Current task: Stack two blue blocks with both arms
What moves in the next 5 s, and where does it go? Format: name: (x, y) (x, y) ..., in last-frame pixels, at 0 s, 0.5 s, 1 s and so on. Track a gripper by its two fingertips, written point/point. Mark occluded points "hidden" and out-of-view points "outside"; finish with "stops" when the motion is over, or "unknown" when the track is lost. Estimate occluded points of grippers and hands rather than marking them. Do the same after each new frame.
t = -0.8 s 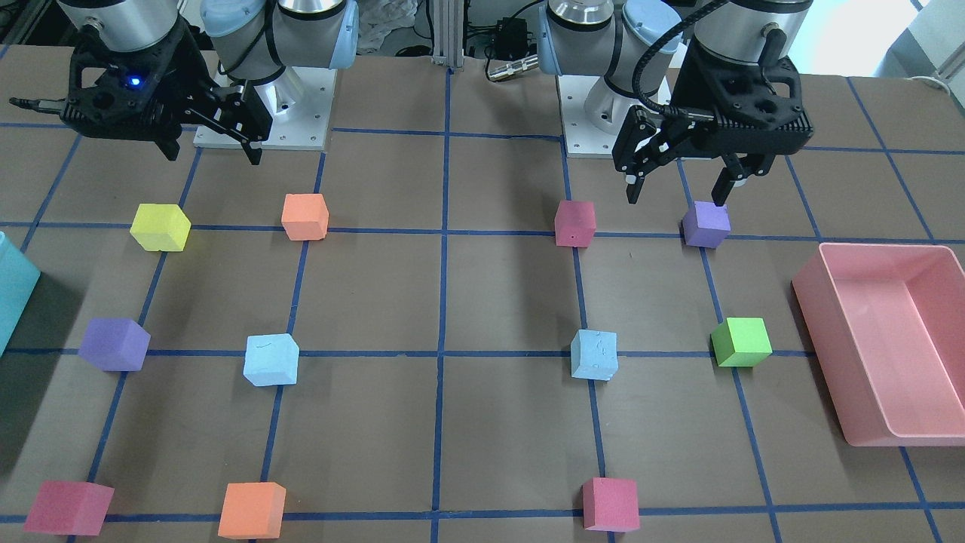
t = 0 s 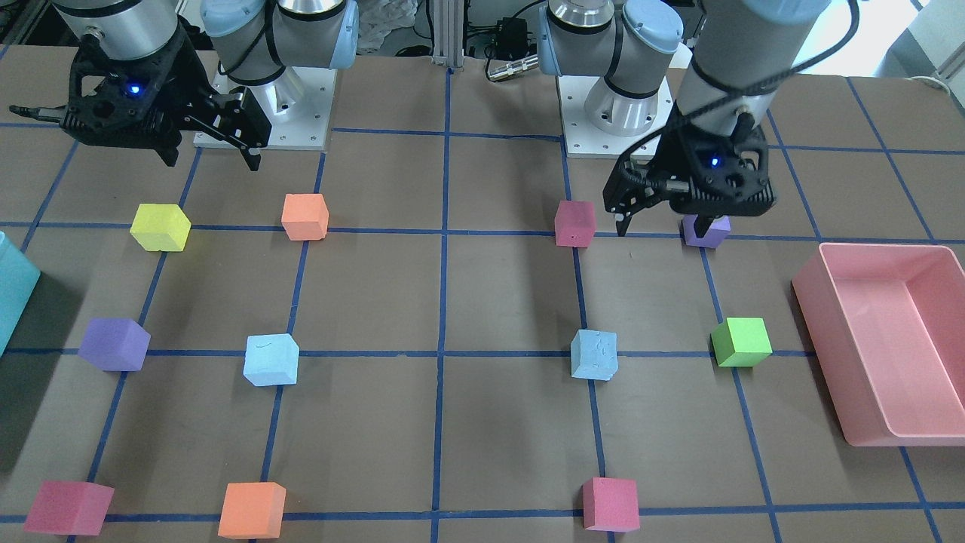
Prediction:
light blue block: (271, 359) (271, 359) (271, 359) (271, 359) (271, 359) (287, 352) (341, 328) (396, 303) (436, 288) stops
light blue block: (594, 354) (594, 354) (594, 354) (594, 354) (594, 354) (595, 356) (596, 360) (598, 364) (599, 364) (597, 351) (583, 335)
robot's left gripper: (692, 237)/(621, 236) (660, 325)/(598, 324) (634, 355)/(576, 353) (621, 361)/(568, 359) (608, 363)/(575, 362) (608, 367)/(578, 366) (610, 370)/(580, 369) (614, 372)/(584, 371) (616, 371)/(585, 370) (616, 358)/(583, 357) (609, 341)/(576, 339)
robot's right gripper: (254, 165)/(178, 162) (263, 190)/(190, 187) (271, 283)/(202, 285) (286, 342)/(222, 349) (296, 358)/(237, 364) (291, 360)/(250, 364) (319, 337)/(283, 337) (418, 296)/(385, 293) (454, 283)/(423, 282) (458, 284)/(427, 283) (464, 286)/(412, 284)

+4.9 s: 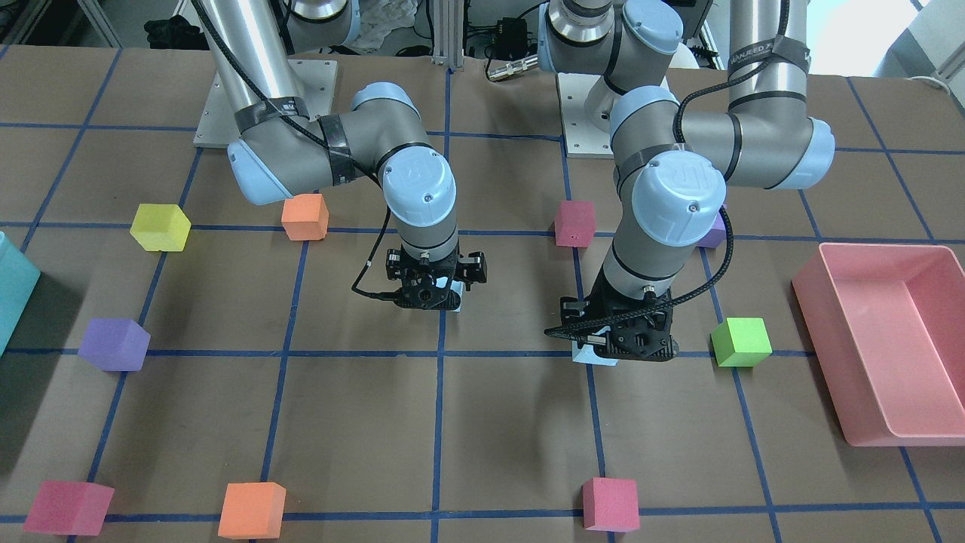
light blue block: (596, 341) (550, 319) (504, 296) (458, 274) (445, 268) stops
robot's left gripper: (613, 346)/(580, 344) (583, 328)/(550, 326) (510, 301)/(478, 300) (473, 279)/(443, 278) (461, 277)/(431, 275) (458, 277)/(428, 275) (463, 279)/(425, 277) (475, 268)/(416, 266) (573, 249)/(507, 241) (657, 206)/(583, 198) (675, 205)/(598, 198)
robot's right gripper: (466, 284)/(414, 282) (432, 293)/(374, 288) (325, 266)/(258, 261) (254, 206)/(178, 198) (260, 165)/(184, 160) stops

